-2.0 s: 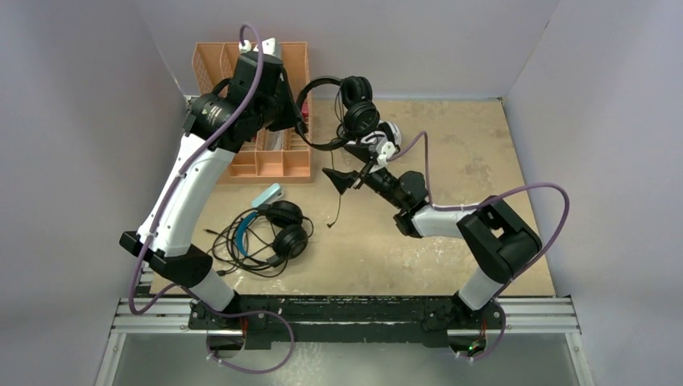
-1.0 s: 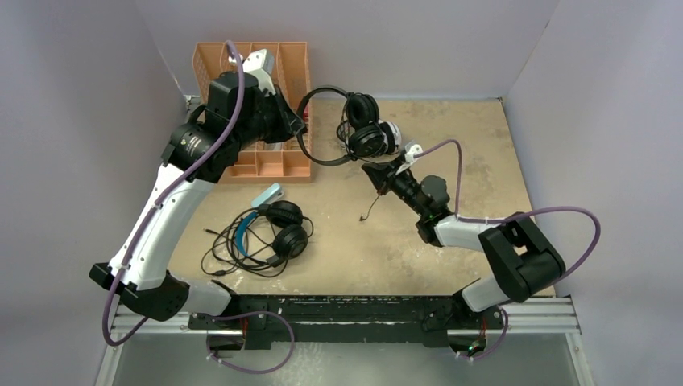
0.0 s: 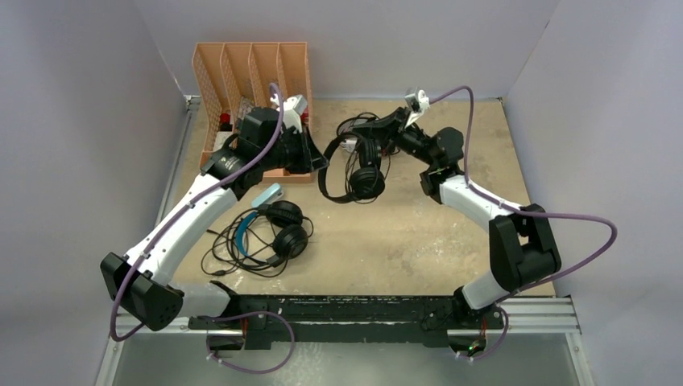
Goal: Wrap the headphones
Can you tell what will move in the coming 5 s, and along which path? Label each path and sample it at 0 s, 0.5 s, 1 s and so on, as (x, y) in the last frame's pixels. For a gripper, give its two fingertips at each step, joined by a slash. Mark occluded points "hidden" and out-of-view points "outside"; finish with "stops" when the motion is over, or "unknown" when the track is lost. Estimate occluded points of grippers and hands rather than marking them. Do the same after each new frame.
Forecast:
black headphones: (355, 168) (346, 172) (334, 151) (322, 130) (311, 117) (312, 143) (329, 167) stops
robot's left gripper: (327, 163)/(328, 163) (313, 164)/(315, 164) (284, 117)/(286, 117) (264, 103)/(266, 102) (263, 117)/(264, 117) (270, 142)/(272, 142) (287, 155)/(289, 156) stops
robot's right gripper: (354, 126)/(354, 126) (375, 123)/(375, 123) (352, 158)/(352, 158) (363, 180)/(363, 180) (387, 159)/(388, 159) (356, 154)/(356, 153) (351, 120)/(352, 119) (382, 148)/(391, 143) (359, 208)/(373, 202) (353, 213)/(365, 205) (361, 215)/(361, 215)

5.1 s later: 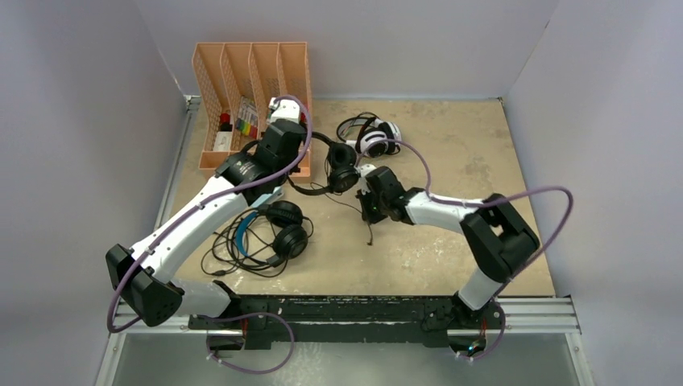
black headphones: (329, 165) (305, 130) (309, 140) (316, 153) (322, 164) (328, 175) (328, 160) (346, 157) (355, 170) stops
robot's left gripper: (285, 154)/(287, 155) (259, 131)/(261, 131) (263, 134)/(265, 134) (281, 149)/(283, 150) (285, 156)/(286, 156) (289, 157)/(290, 158) (286, 144)/(288, 144) (302, 145)/(303, 145) (319, 166)/(320, 166) (321, 172)/(322, 172) (321, 174)/(323, 173)
robot's right gripper: (363, 217)/(363, 217) (376, 225)/(376, 225) (384, 181)/(384, 181) (376, 128)/(376, 128) (374, 114)/(374, 114) (359, 117)/(359, 117) (346, 159)/(346, 159) (352, 174)/(352, 174) (366, 190)/(366, 190) (367, 199)/(369, 200) (374, 203)/(383, 204)

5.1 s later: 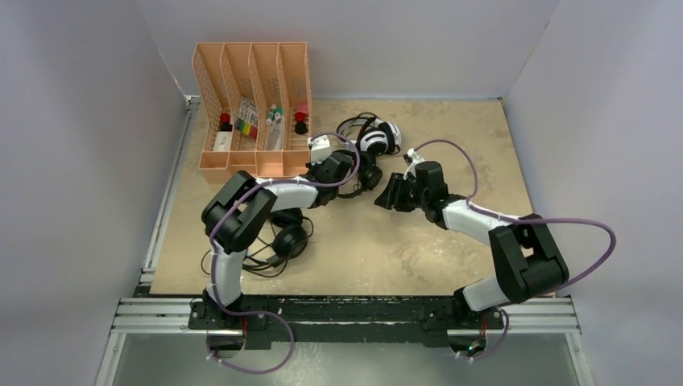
black and blue headphones: (273, 231) (273, 231) (273, 231) (273, 231) (274, 230) (275, 225) (278, 212) (277, 204) (276, 207) (277, 208) (287, 207)
robot's left gripper: (322, 173)/(323, 173) (314, 173)/(327, 171) (286, 144)/(312, 140) (213, 243)/(232, 230) (230, 252)/(247, 239) (239, 249)/(240, 248) (251, 210)/(253, 209) (258, 187)/(260, 187) (258, 192)/(260, 192) (261, 192)/(263, 192) (264, 189)/(266, 189)
robot's right gripper: (376, 201)/(385, 202) (384, 191)/(396, 190) (343, 192)/(365, 183) (312, 201)/(331, 188) (319, 204)/(336, 188) (321, 203)/(340, 187) (318, 202)/(335, 185) (291, 168)/(309, 151) (278, 178)/(297, 162) (287, 175)/(307, 158) (280, 179)/(283, 176)

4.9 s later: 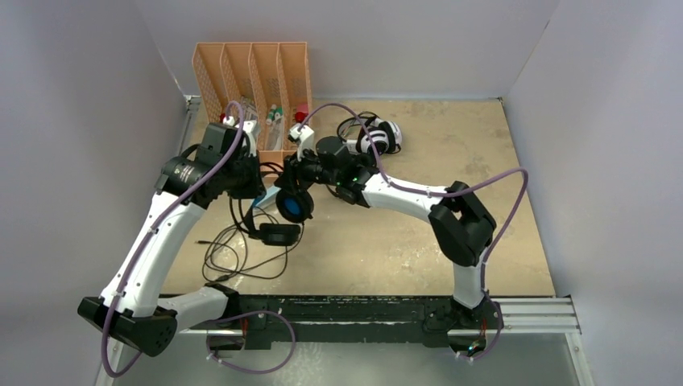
black and blue headphones: (275, 207) (318, 208) (334, 208) (343, 201) (333, 138) (322, 75) (318, 26) (315, 11) (326, 24) (344, 176) (331, 175)
robot's left gripper: (265, 192)/(266, 192) (262, 172)/(281, 170) (297, 189)/(328, 192) (286, 188)/(311, 190) (293, 162)/(296, 163) (262, 89)/(265, 88) (278, 39)/(280, 37) (276, 13)/(277, 10) (298, 31)/(299, 28) (310, 138)/(312, 139) (280, 152)/(282, 153)
robot's right gripper: (276, 182)/(284, 174) (323, 185)/(327, 181) (350, 186)/(354, 183) (347, 184)/(352, 181) (352, 163)/(376, 149) (399, 121)/(430, 103) (348, 145)/(365, 122) (337, 139)/(351, 116) (343, 114)/(343, 114) (427, 74)/(427, 74) (413, 81)/(413, 81)

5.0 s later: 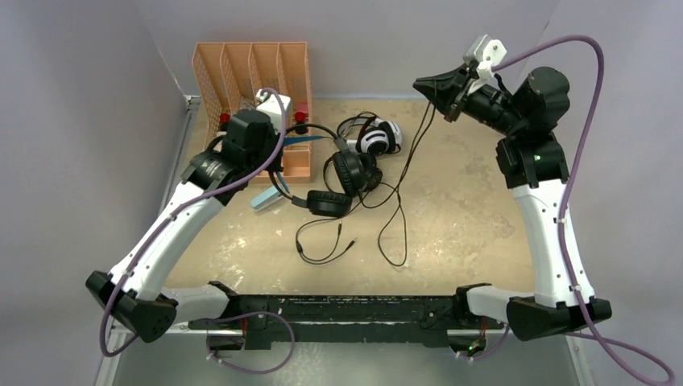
black and blue headphones: (331, 175) (350, 188) (361, 184) (372, 180) (340, 95) (313, 33) (305, 27) (298, 33) (290, 39) (287, 66) (262, 61)
robot's left gripper: (280, 152)/(282, 152) (307, 163)/(309, 164) (327, 162)/(329, 163) (340, 149)/(343, 151) (310, 77)/(312, 76) (257, 40)/(259, 38) (269, 54)/(270, 52) (328, 78)/(328, 75) (272, 70)/(273, 67) (237, 90)/(239, 87) (229, 100)/(230, 98)
robot's right gripper: (414, 81)/(414, 81) (363, 77)/(363, 76) (351, 72)/(352, 72) (342, 96)/(343, 96) (326, 131)/(327, 130) (309, 165)/(309, 165) (348, 133)/(348, 133) (338, 151)/(338, 151) (309, 195)/(309, 195) (317, 216)/(317, 216) (350, 210)/(351, 210)

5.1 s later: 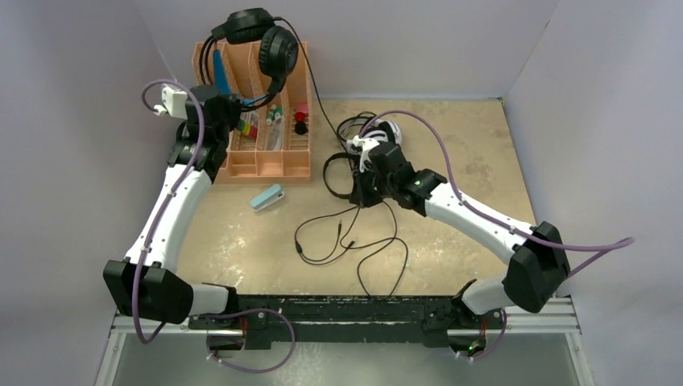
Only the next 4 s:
black and blue headphones: (254, 55) (272, 57) (273, 61) (264, 65) (289, 103) (322, 149) (351, 191) (339, 178) (336, 138)
robot's left gripper: (237, 97)/(237, 95) (273, 88)/(273, 86) (283, 97)/(283, 95) (287, 87)/(286, 85) (312, 106)/(312, 105) (338, 134)/(339, 134) (316, 162)/(318, 163) (284, 153)/(287, 154) (274, 134)/(277, 133)
robot's right gripper: (352, 199)/(352, 199) (344, 163)/(356, 156) (333, 154)/(345, 132) (326, 135)/(329, 128) (355, 91)/(355, 91) (345, 87)/(345, 86) (356, 100)/(356, 100) (367, 104)/(367, 104) (339, 150)/(339, 150)

